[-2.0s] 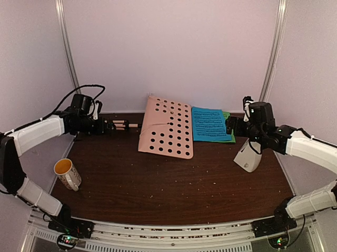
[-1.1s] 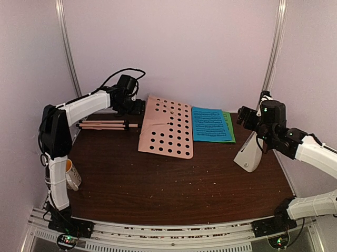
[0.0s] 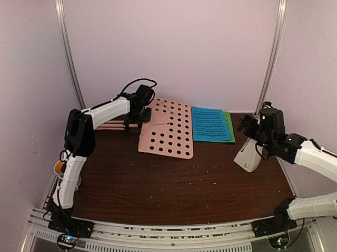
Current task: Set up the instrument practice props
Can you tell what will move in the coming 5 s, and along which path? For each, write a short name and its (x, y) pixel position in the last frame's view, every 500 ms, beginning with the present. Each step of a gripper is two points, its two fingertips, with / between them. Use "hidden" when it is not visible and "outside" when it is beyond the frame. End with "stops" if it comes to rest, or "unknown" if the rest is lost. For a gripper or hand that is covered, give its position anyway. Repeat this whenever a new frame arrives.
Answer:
pink perforated music stand: (155, 127) (155, 127) (156, 127) (149, 119) (148, 88) (155, 66) (148, 64) (154, 61) (155, 60) (156, 62) (158, 68)
robot's left gripper: (139, 118)/(145, 119) (142, 120)/(145, 120) (144, 120)/(144, 120) (136, 114)/(136, 114) (129, 87)/(129, 87) (138, 60)/(138, 60) (147, 61)/(147, 61) (154, 62)/(154, 62) (155, 60)/(155, 60) (156, 60)/(156, 60) (152, 68)/(149, 50)
robot's right gripper: (240, 119)/(258, 128) (242, 120)/(260, 129) (244, 120)/(262, 130) (246, 120)/(263, 130) (244, 124)/(260, 131) (231, 118)/(246, 118) (200, 85)/(215, 76) (177, 83)/(192, 72) (167, 77)/(179, 70) (170, 74)/(175, 70) (171, 84)/(176, 81)

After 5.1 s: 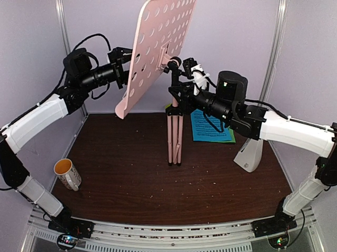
pink perforated music stand: (159, 69) (166, 69) (173, 70) (178, 69) (181, 65) (184, 63) (189, 61) (192, 60) (186, 58) (173, 60) (165, 64)
robot's left gripper: (145, 70)/(142, 51) (100, 80)/(106, 69) (121, 123)/(135, 127) (154, 138)/(167, 148) (170, 130)/(182, 137) (171, 130)/(182, 134) (170, 129)/(183, 134) (171, 129)/(180, 133) (175, 128)/(177, 129) (173, 127)/(175, 129) (169, 133)/(171, 135)
robot's right gripper: (171, 87)/(176, 84) (179, 86)/(185, 84) (185, 85)/(190, 84) (189, 85)/(194, 84) (189, 84)/(195, 83) (190, 85)/(196, 85) (194, 85)/(200, 85) (194, 85)/(201, 85) (193, 80)/(199, 80) (183, 74)/(189, 73) (177, 82)/(183, 80)

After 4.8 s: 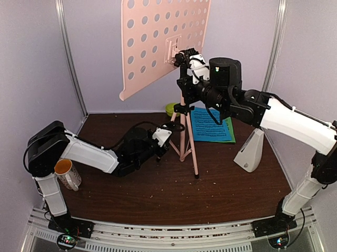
pink perforated music stand: (164, 64) (166, 64) (168, 63) (167, 63) (165, 64) (165, 64) (165, 64) (167, 64) (161, 67) (160, 71) (158, 72)
robot's left gripper: (170, 132)/(172, 135) (168, 133)/(171, 135) (169, 133)/(171, 135) (168, 134)/(170, 136) (163, 141)/(169, 151) (155, 153)/(161, 164) (161, 148)/(166, 157) (163, 151)/(165, 154) (159, 154)/(160, 155) (154, 160)/(155, 162) (149, 162)/(150, 164)
robot's right gripper: (178, 80)/(185, 78) (178, 81)/(185, 79) (173, 69)/(191, 66) (188, 95)/(208, 88) (191, 141)/(209, 131) (190, 157)/(204, 145) (187, 163)/(197, 153) (189, 160)/(193, 155) (191, 159)/(193, 157) (193, 165)/(195, 163) (191, 165)/(193, 163)

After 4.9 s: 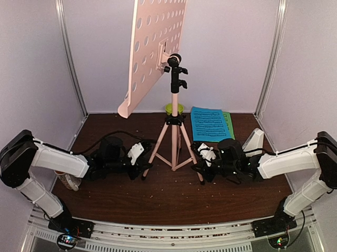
pink perforated music stand: (158, 73) (153, 69) (156, 73) (158, 72) (159, 71) (162, 77) (160, 79) (159, 84) stops
robot's left gripper: (149, 163)/(150, 165) (145, 153)/(146, 154) (143, 157)/(144, 159) (143, 157)/(145, 159) (143, 153)/(145, 154) (139, 161)/(140, 162) (137, 165)/(138, 166) (129, 161)/(139, 172) (122, 129)/(134, 138) (146, 125)/(149, 139) (158, 118)/(158, 131)
robot's right gripper: (193, 167)/(195, 164) (184, 153)/(186, 151) (191, 158)/(192, 156) (191, 157)/(193, 155) (192, 152)/(193, 150) (200, 159)/(202, 157) (200, 160)/(202, 158) (197, 163)/(207, 156) (201, 160)/(212, 155) (203, 168)/(213, 164) (203, 169)/(212, 165)

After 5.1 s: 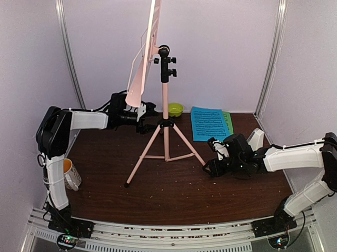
pink perforated music stand: (158, 86) (158, 86) (158, 85) (153, 81) (148, 73) (130, 64) (132, 62) (135, 61) (138, 60) (147, 57) (157, 56)
robot's left gripper: (160, 116)/(160, 129) (166, 119)/(165, 128) (167, 124)/(166, 127) (160, 123)/(160, 126) (143, 123)/(144, 125) (122, 122)/(124, 123) (120, 124)/(123, 125) (122, 125)/(125, 126) (123, 125)/(126, 126) (130, 124)/(133, 125) (141, 122)/(144, 123)
robot's right gripper: (203, 169)/(212, 165) (204, 169)/(211, 166) (206, 169)/(213, 166) (207, 167)/(214, 165) (206, 164)/(212, 161) (198, 157)/(207, 154) (168, 153)/(182, 149) (143, 156)/(154, 152) (145, 157)/(150, 156) (159, 155)/(161, 154) (171, 152)/(174, 151)

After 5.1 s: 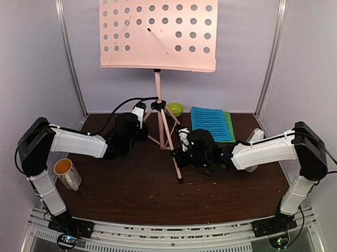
pink perforated music stand: (159, 56) (161, 60) (161, 60) (161, 60) (163, 60) (163, 60) (153, 57) (144, 58) (148, 60) stops
robot's left gripper: (142, 122)/(144, 123) (141, 125)/(144, 126) (138, 129)/(148, 132) (132, 132)/(142, 136) (130, 134)/(138, 139) (141, 126)/(145, 132) (142, 132)/(142, 134) (134, 136)/(135, 137) (136, 140)/(137, 141) (134, 136)/(141, 143) (128, 132)/(137, 138)
robot's right gripper: (172, 153)/(174, 152) (171, 157)/(173, 156) (170, 158)/(172, 157) (170, 158)/(172, 157) (172, 158)/(174, 157) (173, 158)/(175, 157) (175, 154)/(176, 153) (171, 155)/(173, 154) (175, 159)/(177, 157) (180, 151)/(191, 146) (199, 134)/(211, 127)

